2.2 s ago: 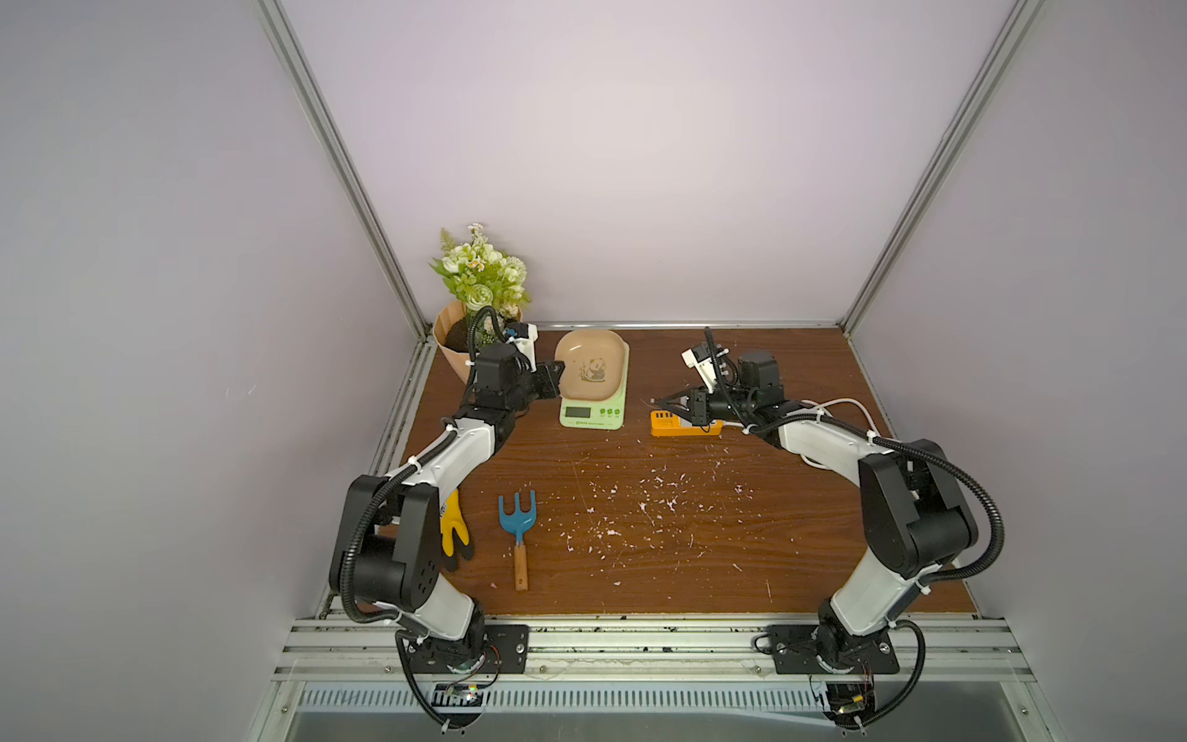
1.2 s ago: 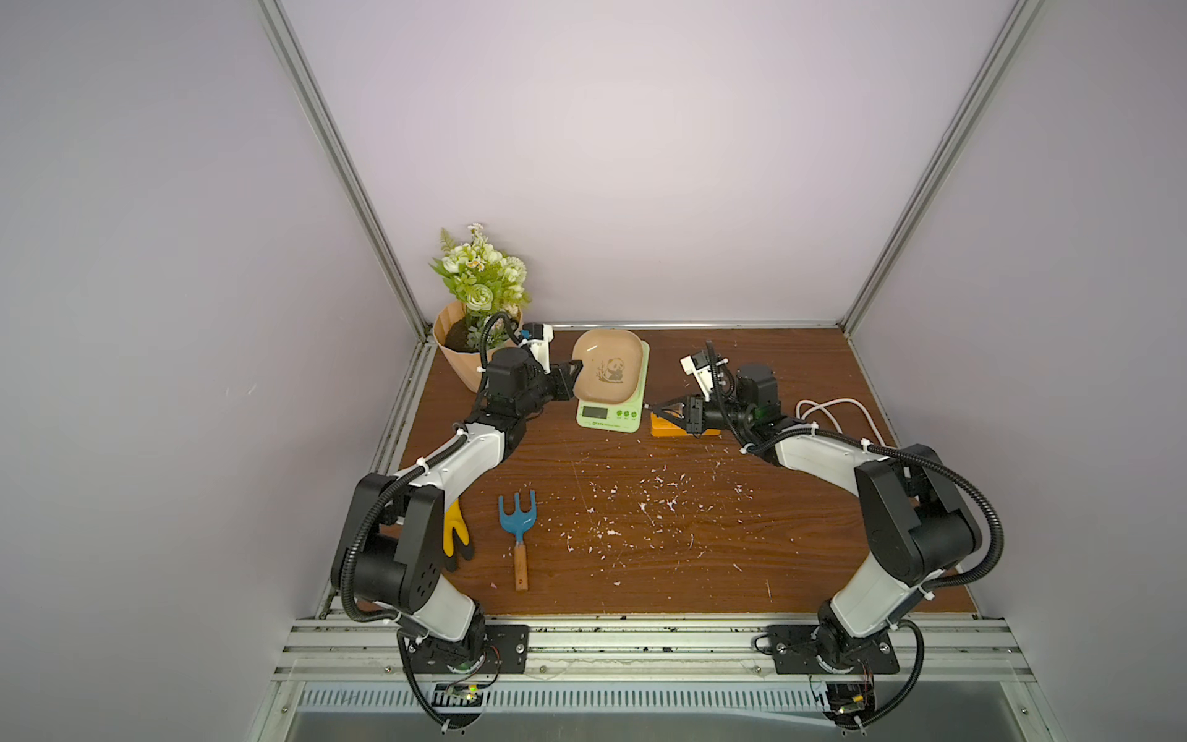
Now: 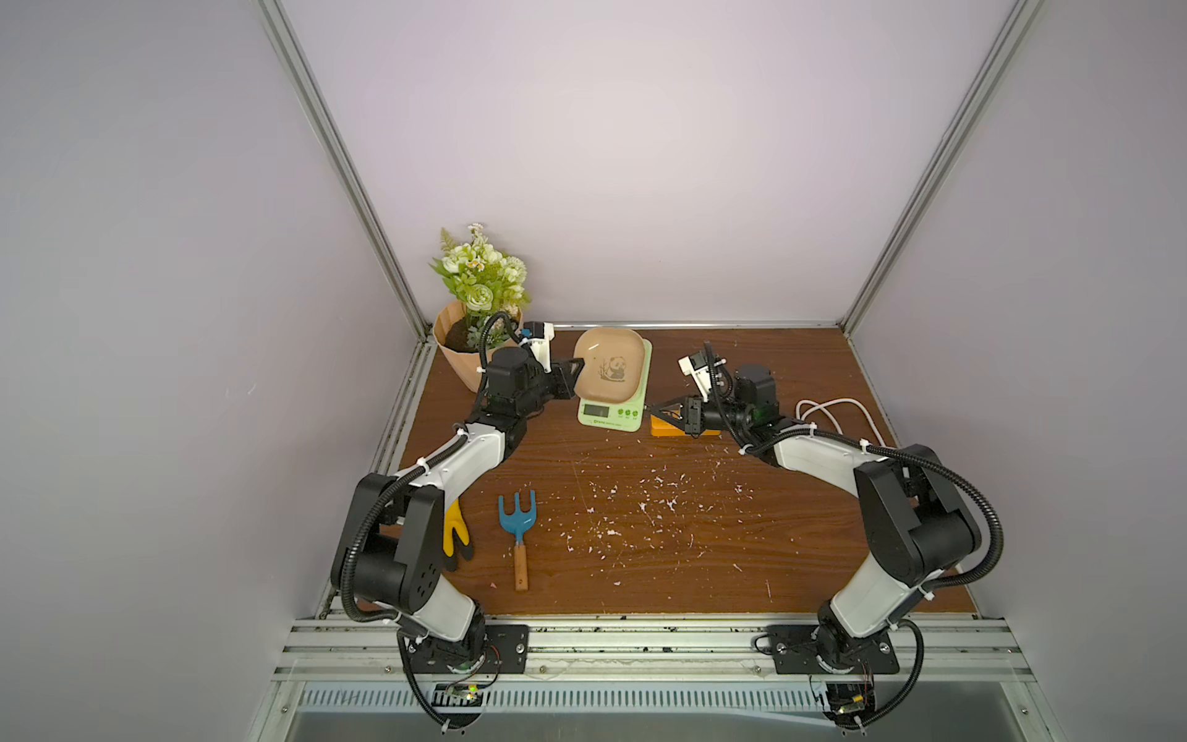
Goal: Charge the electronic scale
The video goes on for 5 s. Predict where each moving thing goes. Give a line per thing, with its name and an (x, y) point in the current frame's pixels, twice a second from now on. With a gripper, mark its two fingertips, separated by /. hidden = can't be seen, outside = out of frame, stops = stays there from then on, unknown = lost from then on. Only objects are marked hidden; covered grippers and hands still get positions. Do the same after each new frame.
robot's left gripper: (584, 362)/(585, 362) (585, 361)/(586, 361) (588, 361)/(589, 361) (588, 359)/(588, 359) (588, 358)/(588, 358) (589, 357)/(590, 357) (590, 358)/(591, 358) (593, 359)/(593, 359) (597, 369)/(598, 369) (595, 371)/(596, 371) (590, 385)/(591, 385)
robot's right gripper: (652, 412)/(652, 412) (652, 412)/(653, 412) (656, 407)/(656, 407) (656, 406)/(656, 406) (656, 406)/(656, 406) (656, 407)/(656, 407) (656, 409)/(656, 409) (655, 412)/(655, 412) (656, 416)/(661, 415) (659, 413)/(671, 411) (674, 397)/(687, 395)

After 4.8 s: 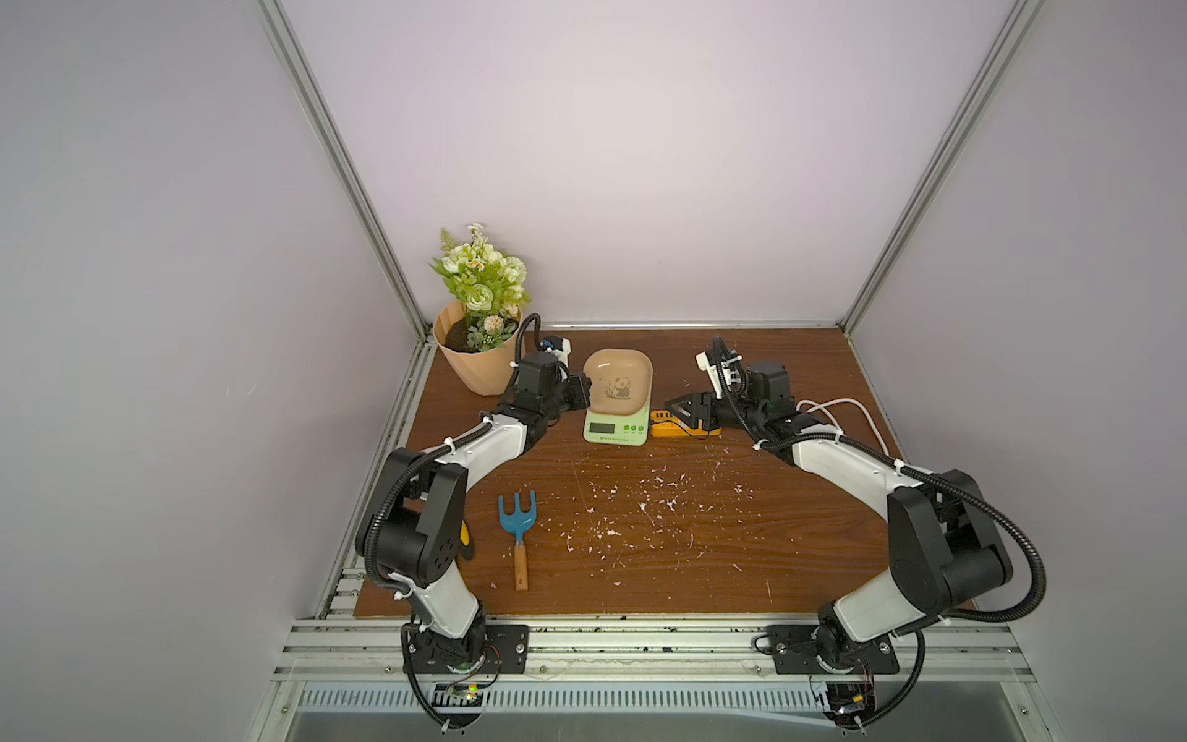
green electronic scale with beige tray: (618, 397) (614, 406) (612, 414) (617, 419) stops
robot's left gripper: (591, 381)/(592, 381) (586, 394)/(587, 394) (582, 403)/(583, 402) (591, 405)/(592, 405) (591, 410)/(593, 409) (578, 404)/(594, 399) (515, 370)/(559, 359) (459, 415)/(504, 401) (434, 447)/(480, 431) (451, 440)/(495, 430) (459, 440)/(503, 433)
robot's right gripper: (667, 404)/(680, 402) (689, 381)/(703, 380) (722, 351)/(739, 354) (738, 338)/(755, 342) (749, 337)/(766, 342) (756, 338)/(774, 343) (791, 361)/(823, 372) (817, 404)/(862, 426) (809, 429)/(856, 444) (793, 425)/(840, 433) (782, 429)/(827, 434)

